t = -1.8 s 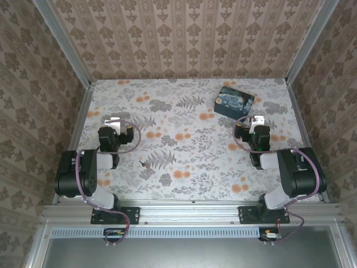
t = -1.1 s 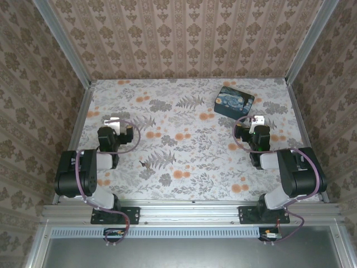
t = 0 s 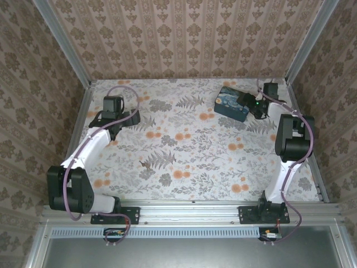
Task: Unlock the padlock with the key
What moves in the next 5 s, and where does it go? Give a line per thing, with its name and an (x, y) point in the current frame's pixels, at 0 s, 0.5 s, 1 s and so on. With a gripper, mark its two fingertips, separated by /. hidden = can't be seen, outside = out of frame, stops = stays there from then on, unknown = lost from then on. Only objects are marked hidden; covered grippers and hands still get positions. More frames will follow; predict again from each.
blue Starry Night tin box: (234, 104) (222, 99) (218, 98) (212, 100) (196, 107) (177, 118) (165, 124) stops
robot's left gripper: (114, 118)/(134, 115) (117, 115)/(137, 111) (120, 116)/(140, 113) (119, 118)/(139, 115) (120, 118)/(140, 115) (131, 135)/(149, 130) (133, 165)/(142, 160) (139, 163)/(145, 159) (139, 164)/(141, 163) (140, 163)/(140, 163) (143, 153)/(143, 153)
robot's right gripper: (238, 101)/(249, 110) (194, 111)/(205, 117) (232, 89)/(245, 94) (222, 96)/(228, 98) (197, 113)/(201, 115) (173, 124)/(179, 128) (201, 117)/(209, 121) (196, 127)/(204, 129) (195, 127)/(203, 130) (193, 128)/(201, 130) (186, 132)/(195, 132)

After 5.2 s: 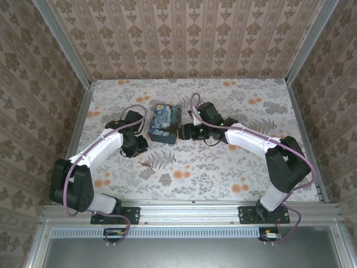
robot's left gripper: (140, 153)/(143, 152) (139, 161)/(143, 159) (137, 162)/(142, 159) (137, 166)/(141, 164) (139, 165)/(140, 165) (139, 163)/(142, 161) (141, 160)/(145, 157) (151, 156)/(155, 156) (146, 159)/(151, 161) (148, 160)/(153, 162) (150, 161)/(152, 162)
robot's right gripper: (179, 134)/(188, 134) (177, 135)/(186, 135) (177, 136)/(185, 135) (177, 136)/(185, 135) (177, 138)/(186, 137) (175, 138)/(183, 137) (174, 139)/(183, 138) (174, 140)/(183, 139) (182, 134)/(191, 134) (188, 130)/(198, 131) (192, 130)/(202, 131)

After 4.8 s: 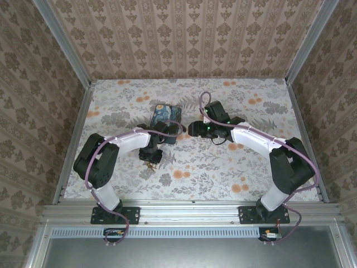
small keys on a ring: (151, 166) (153, 168) (147, 159) stops
robot's left gripper: (149, 161)/(153, 162) (151, 161)/(151, 161) (145, 157)/(145, 157) (146, 148)/(147, 148) (152, 138)/(155, 137) (139, 154)/(147, 153) (138, 155)/(145, 152) (140, 156)/(143, 155) (140, 156)/(146, 153) (143, 158)/(146, 155) (143, 157)/(143, 157)
robot's right gripper: (190, 131)/(200, 132) (193, 131)/(203, 132) (193, 131)/(203, 132) (178, 133)/(186, 133) (172, 133)/(178, 133) (183, 127)/(190, 128) (182, 127)/(190, 129) (182, 128)/(190, 129) (182, 128)/(190, 129) (183, 131)/(191, 132) (184, 133)/(192, 134)

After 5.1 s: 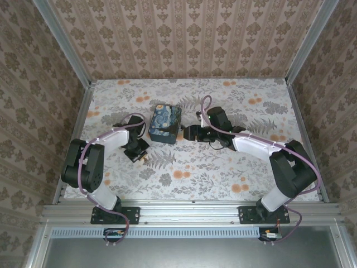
small keys on a ring: (146, 159) (149, 149) (156, 146) (156, 145) (155, 145) (155, 144) (155, 145) stops
robot's left gripper: (143, 157)/(143, 157) (147, 148)/(147, 148) (153, 143)/(153, 143) stops
robot's right gripper: (182, 134)/(190, 135) (165, 144)/(171, 142) (156, 148)/(160, 144) (161, 140)/(166, 140) (158, 146)/(162, 145) (157, 148)/(161, 147) (158, 148)/(160, 148) (159, 148)/(159, 148) (159, 151)/(162, 150) (156, 151)/(159, 151) (156, 152)/(158, 151)

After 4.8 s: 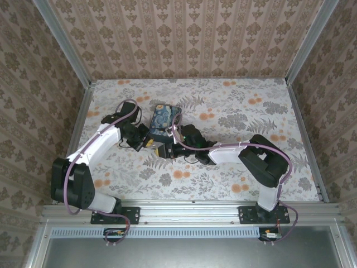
small keys on a ring: (153, 146) (153, 147) (154, 148) (161, 152) (174, 150) (184, 142) (187, 138) (187, 137) (189, 135) (191, 132) (189, 127)
robot's left gripper: (151, 142)/(151, 142) (151, 143)/(151, 143) (150, 143)/(150, 143) (144, 149)/(150, 142) (159, 130)/(164, 128) (184, 133)/(185, 134) (187, 133)/(187, 134) (186, 132)/(187, 133) (186, 134)/(186, 134) (188, 129)/(188, 129) (189, 128)/(189, 128)
robot's right gripper: (156, 152)/(159, 151) (157, 152)/(157, 152) (157, 152)/(157, 152) (161, 152)/(161, 152) (177, 143)/(177, 143) (188, 140)/(188, 140) (192, 138)/(192, 138) (191, 135)/(191, 135) (191, 136)/(191, 136) (198, 122)/(201, 122) (196, 121)/(199, 120)

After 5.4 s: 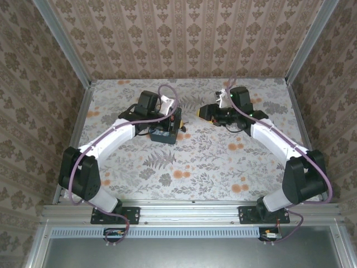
small keys on a ring: (185, 124) hidden hidden hidden hidden hidden hidden hidden (177, 127) stops
robot's left gripper: (182, 124)/(182, 124) (178, 124)/(178, 124) (179, 124)/(179, 124) (179, 127)/(179, 127) (180, 127)/(180, 127) (180, 127)/(180, 127) (170, 127)/(176, 130) (172, 124)/(176, 122) (175, 124)/(177, 123) (170, 126)/(172, 124) (171, 127)/(173, 126)
robot's right gripper: (196, 114)/(201, 117) (183, 119)/(187, 125) (183, 119)/(185, 124) (183, 120)/(185, 125) (183, 123)/(183, 125) (182, 123)/(182, 123) (182, 122)/(182, 122) (181, 123)/(181, 123) (177, 120)/(177, 120) (173, 121)/(173, 121) (172, 123)/(172, 123)

